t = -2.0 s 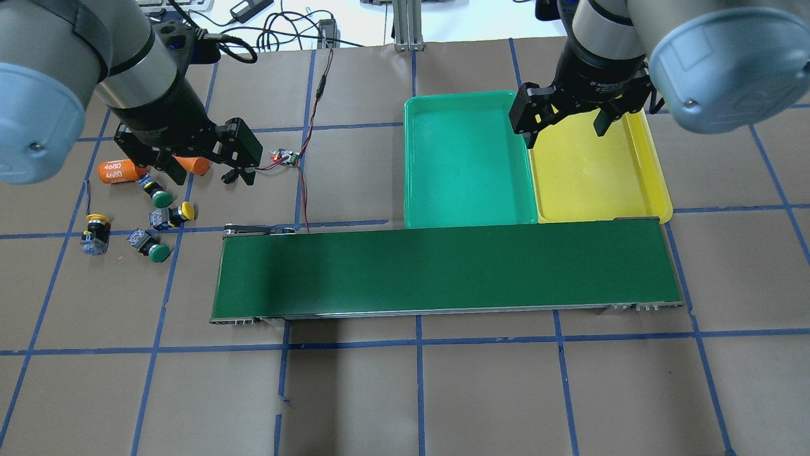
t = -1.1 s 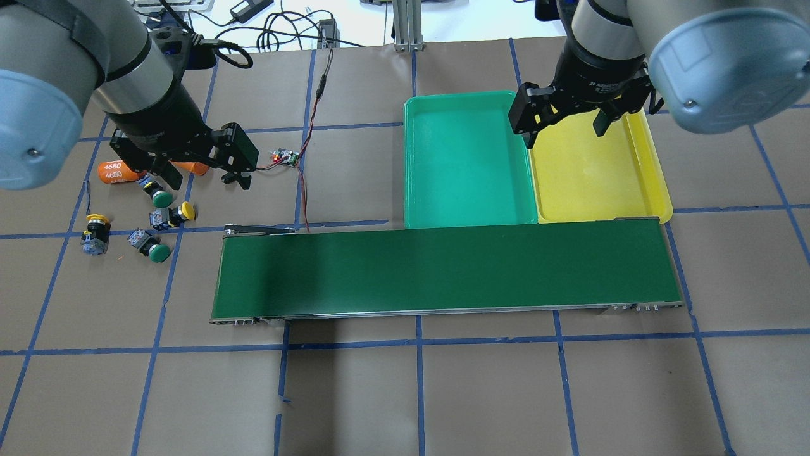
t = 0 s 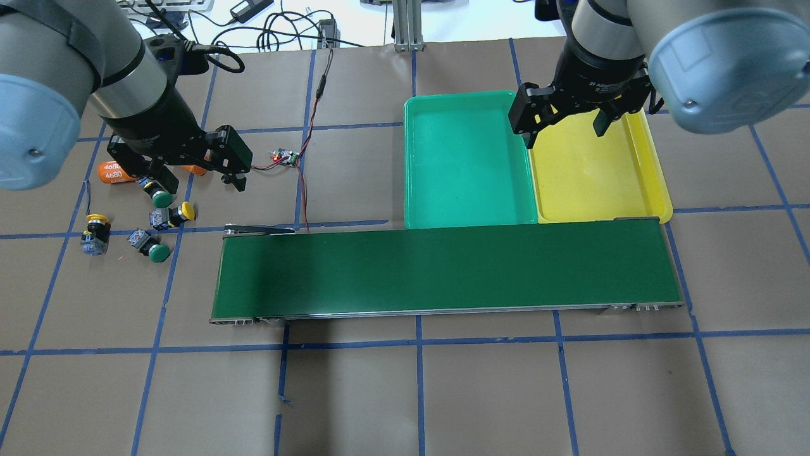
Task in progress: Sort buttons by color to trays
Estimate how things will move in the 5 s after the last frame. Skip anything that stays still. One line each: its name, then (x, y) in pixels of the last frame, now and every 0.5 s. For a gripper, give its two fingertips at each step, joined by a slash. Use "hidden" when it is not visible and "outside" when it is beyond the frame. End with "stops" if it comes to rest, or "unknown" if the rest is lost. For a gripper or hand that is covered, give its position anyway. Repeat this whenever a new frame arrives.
plain orange cylinder: (187, 160) (187, 160) (187, 160) (187, 160) (187, 160) (187, 160) (187, 160) (187, 160) (187, 160) (185, 157) (173, 148)
robot's left gripper: (179, 189)/(241, 187) (158, 181)/(217, 180) (123, 153)/(173, 159) (145, 142)/(186, 151) (164, 149)/(200, 160) (167, 148)/(202, 161) (167, 144)/(201, 158) (165, 146)/(199, 159) (168, 150)/(202, 163) (170, 153)/(201, 164) (157, 146)/(193, 154)

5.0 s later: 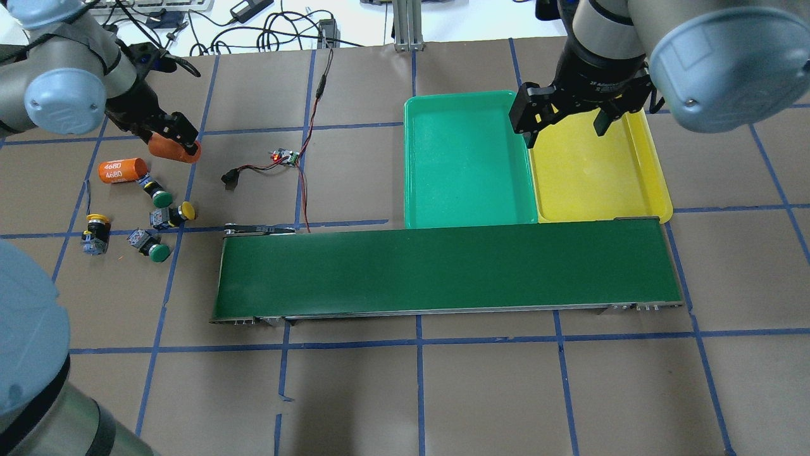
plain orange cylinder: (173, 148) (190, 195) (229, 258) (238, 266) (244, 271) (251, 272) (259, 272) (270, 272) (278, 272) (286, 272) (295, 271)
robot's left gripper: (157, 146)/(193, 154) (169, 200)/(216, 197) (205, 259)/(253, 254) (217, 267)/(262, 265) (222, 271)/(265, 270) (220, 268)/(267, 266) (190, 225)/(240, 223) (119, 180)/(169, 175) (79, 157)/(124, 155) (90, 154)/(131, 153) (94, 154)/(134, 153)
robot's right gripper: (531, 141)/(595, 131) (531, 142)/(595, 131) (531, 141)/(595, 131) (531, 141)/(595, 131) (529, 137)/(593, 127) (528, 117)/(593, 108) (528, 115)/(593, 105) (547, 130)/(616, 125) (563, 130)/(634, 130) stops

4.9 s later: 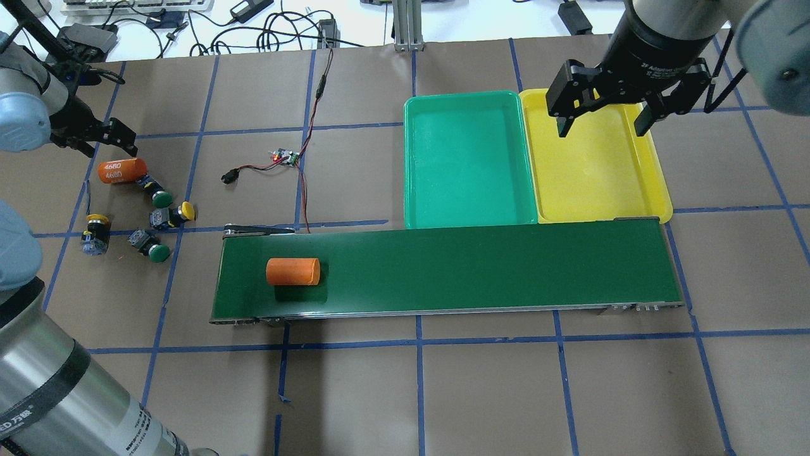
plain orange cylinder: (292, 271) (301, 271) (310, 271) (320, 270) (329, 270) (339, 270) (349, 269) (360, 269) (370, 269) (380, 268) (391, 267)
orange cylinder marked 4680: (121, 171) (121, 171) (121, 171) (120, 172) (119, 172) (115, 155) (149, 172) (202, 223) (234, 259) (251, 267) (263, 269)
robot's left gripper: (94, 154)/(133, 153) (93, 155)/(132, 154) (96, 159)/(135, 157) (102, 164)/(140, 163) (101, 171)/(139, 170) (95, 158)/(131, 158) (126, 152)/(168, 149) (184, 227)/(230, 222) (215, 262)/(260, 258) (220, 264)/(268, 261) (204, 244)/(254, 241)

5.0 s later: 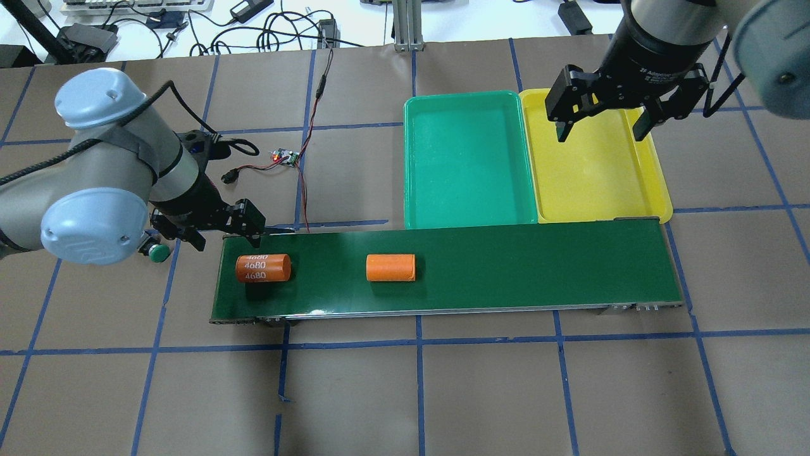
plain orange cylinder: (391, 267) (401, 267) (412, 267) (424, 266) (435, 266) (446, 266) (456, 265) (467, 265) (478, 264) (489, 263) (499, 263)
orange cylinder marked 4680: (263, 269) (274, 267) (284, 267) (295, 267) (306, 267) (317, 266) (326, 266) (337, 266) (347, 265) (358, 265) (369, 266)
yellow push button: hidden (95, 234) (95, 234) (95, 234) (95, 234) (98, 229) (129, 197) (191, 205) (227, 251) (255, 279) (266, 278)
robot's left gripper: (204, 244)/(254, 241) (84, 195)/(138, 191) (35, 207)/(83, 205) (61, 222)/(104, 220) (73, 246)/(112, 243) (85, 244)/(99, 243) (108, 210)/(124, 210) (200, 224)/(217, 221) (235, 281)/(252, 279) (234, 287)/(259, 283) (190, 228)/(240, 220)

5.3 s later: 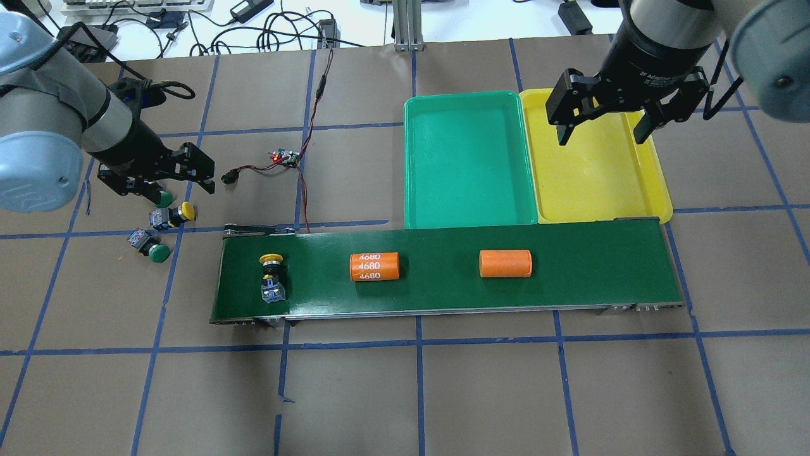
plain orange cylinder: (505, 263) (516, 262) (526, 262) (537, 262) (548, 261) (559, 261) (569, 261) (580, 260) (590, 260) (601, 259) (611, 258)
orange cylinder marked 4680: (375, 266) (385, 266) (395, 265) (405, 265) (416, 265) (427, 264) (437, 263) (448, 263) (459, 263) (469, 262) (480, 262)
yellow push button: (272, 277) (282, 277) (293, 277) (303, 276) (314, 276) (323, 276) (333, 275) (344, 275) (354, 274) (364, 274) (375, 274)
green push button: (156, 191) (156, 191) (156, 191) (156, 191) (150, 188) (151, 179) (184, 195) (222, 255) (234, 264) (245, 269) (256, 269)
robot's left gripper: (161, 199)/(210, 189) (128, 181)/(172, 171) (130, 171)/(171, 160) (126, 188)/(165, 176) (139, 189)/(158, 183) (136, 166)/(150, 165) (191, 185)/(206, 184) (220, 249)/(236, 248) (227, 261)/(243, 261) (226, 255)/(255, 254) (177, 209)/(226, 207)
robot's right gripper: (563, 139)/(633, 138) (563, 139)/(633, 138) (564, 141)/(634, 141) (564, 143)/(634, 142) (571, 141)/(643, 139) (573, 138)/(646, 136) (575, 168)/(649, 166) (570, 173)/(642, 169) (555, 168)/(620, 164) (530, 151)/(584, 148) (527, 194)/(576, 191)

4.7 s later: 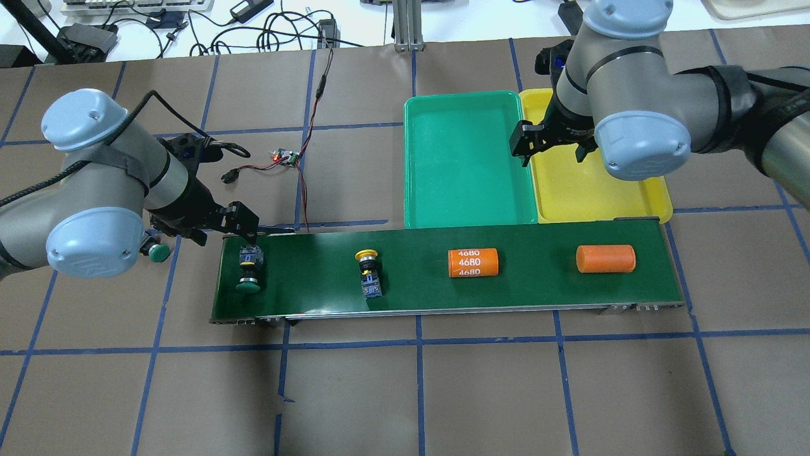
plain orange cylinder: (605, 258) (616, 258) (627, 258) (639, 257) (651, 257) (663, 257) (676, 266) (690, 296) (699, 304) stops
orange cylinder marked 4680: (473, 262) (484, 262) (495, 261) (506, 261) (517, 261) (529, 260) (540, 260) (551, 260) (562, 258) (574, 258) (585, 257)
yellow push button: (370, 274) (380, 274) (391, 273) (402, 272) (413, 272) (424, 271) (436, 271) (446, 270) (457, 270) (468, 270) (480, 270)
green push button: (249, 269) (260, 269) (271, 269) (282, 268) (293, 267) (304, 267) (314, 266) (325, 266) (335, 266) (346, 265) (358, 265)
yellow push button: hidden (173, 215) (173, 215) (173, 215) (173, 215) (173, 215) (174, 214) (178, 209) (181, 195) (206, 225) (237, 266)
robot's left gripper: (208, 240)/(252, 238) (149, 197)/(199, 197) (113, 204)/(152, 216) (130, 210)/(159, 228) (144, 207)/(166, 231) (152, 204)/(171, 230) (158, 204)/(175, 229) (170, 206)/(180, 218) (174, 196)/(191, 203) (192, 228)/(216, 225) (227, 272)/(251, 263)
robot's right gripper: (526, 162)/(577, 159) (529, 210)/(579, 207) (538, 213)/(595, 209) (536, 203)/(594, 198) (528, 208)/(585, 205) (536, 227)/(592, 226) (535, 242)/(590, 241) (532, 252)/(586, 251) stops

